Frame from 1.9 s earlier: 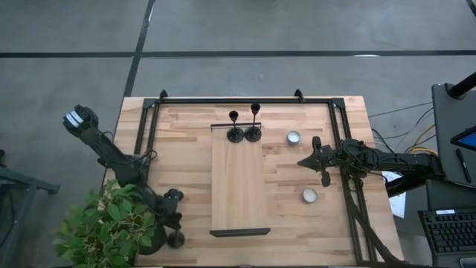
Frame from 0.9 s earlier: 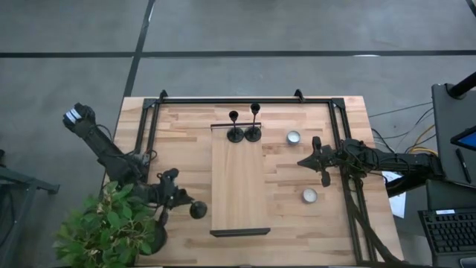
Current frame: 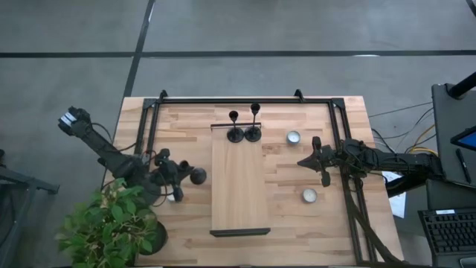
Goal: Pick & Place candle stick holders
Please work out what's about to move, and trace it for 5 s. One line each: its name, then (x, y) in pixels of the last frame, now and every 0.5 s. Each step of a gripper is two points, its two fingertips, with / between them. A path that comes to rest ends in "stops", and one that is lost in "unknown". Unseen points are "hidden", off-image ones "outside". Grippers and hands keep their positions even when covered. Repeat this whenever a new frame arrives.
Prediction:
short black candlestick holder: (193, 172) (194, 163) (195, 153) (198, 144) (205, 137) (213, 130) (216, 129) stops
robot's left gripper: (193, 168)/(193, 169) (193, 158)/(193, 159) (194, 149)/(194, 149) (194, 138)/(194, 139) (199, 130)/(199, 131) (212, 121)/(212, 121) (218, 122)/(218, 122) (219, 122)/(220, 122) (220, 122)/(220, 122) (219, 121)/(221, 125) (213, 125)/(216, 129)

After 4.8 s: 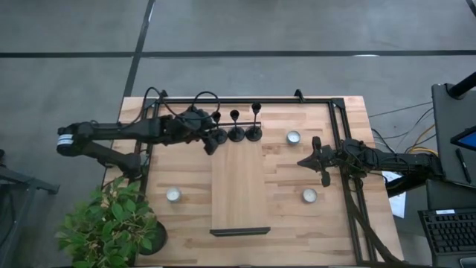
white candle in glass holder: (173, 195) (173, 195) (173, 195) (173, 195) (174, 195) (174, 195) (175, 195) (175, 195) (177, 195) (184, 196) (195, 196)
robot's left gripper: (217, 123)/(220, 128) (208, 134)/(211, 138) (201, 154)/(202, 159) (188, 178)/(189, 183) (176, 178)/(177, 183) (174, 181)/(175, 185) (176, 182)/(177, 187) (176, 184)/(177, 187) (177, 186)/(177, 186) (186, 188)/(186, 188) (196, 186)/(196, 186)

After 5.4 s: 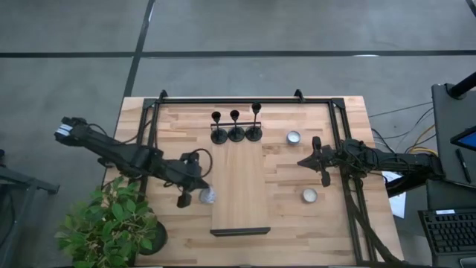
white candle in glass holder: (207, 195) (212, 202) (218, 210) (220, 213) (220, 214) (221, 216) (221, 220) stops
robot's left gripper: (208, 185)/(208, 185) (221, 194)/(221, 194) (222, 200)/(222, 200) (223, 203)/(222, 204) (223, 196)/(223, 197) (219, 204)/(219, 205) (218, 211)/(218, 211) (218, 197)/(218, 197) (199, 181)/(199, 181) (190, 178)/(190, 178) (186, 178)/(185, 179)

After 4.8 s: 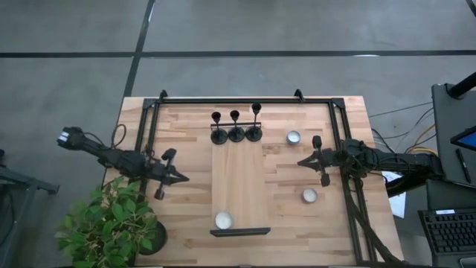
white candle in glass holder: (293, 138) (293, 138) (293, 138) (293, 138) hidden hidden hidden hidden hidden (271, 183) (262, 196)
robot's right gripper: (297, 164)/(297, 164) (300, 155)/(300, 155) (293, 151)/(293, 150) (287, 148)/(289, 141) (292, 147)/(293, 142) (293, 146)/(294, 143) (293, 145)/(293, 144) (293, 151)/(293, 151) (286, 165)/(286, 165) (277, 187)/(277, 187) (261, 212)/(261, 211)

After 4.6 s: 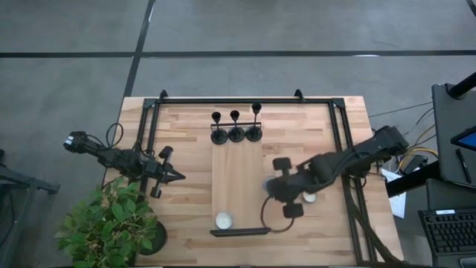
white candle in glass holder: (271, 183) (260, 199) (248, 214) (243, 218) stops
robot's right gripper: (274, 192)/(274, 192) (259, 215)/(259, 215) (252, 227)/(252, 227) (250, 227)/(250, 227) (246, 226)/(246, 226) (247, 227)/(247, 227) (246, 227)/(246, 227) (246, 227)/(246, 227) (250, 226)/(248, 223) (271, 215)/(269, 212) (290, 213)/(290, 210)

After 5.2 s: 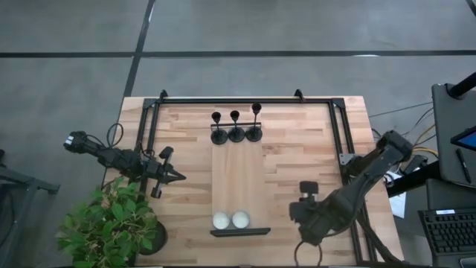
white candle in glass holder: (309, 196) hidden hidden hidden hidden hidden (284, 201) (274, 208) (261, 216) (258, 218) hidden
robot's right gripper: (295, 213)/(295, 210) (307, 205)/(307, 203) (309, 203)/(310, 201) (310, 205)/(310, 202) (310, 204)/(310, 202) (307, 204)/(307, 204) (291, 209)/(291, 209) (275, 221)/(275, 221) (267, 227)/(267, 227) stops

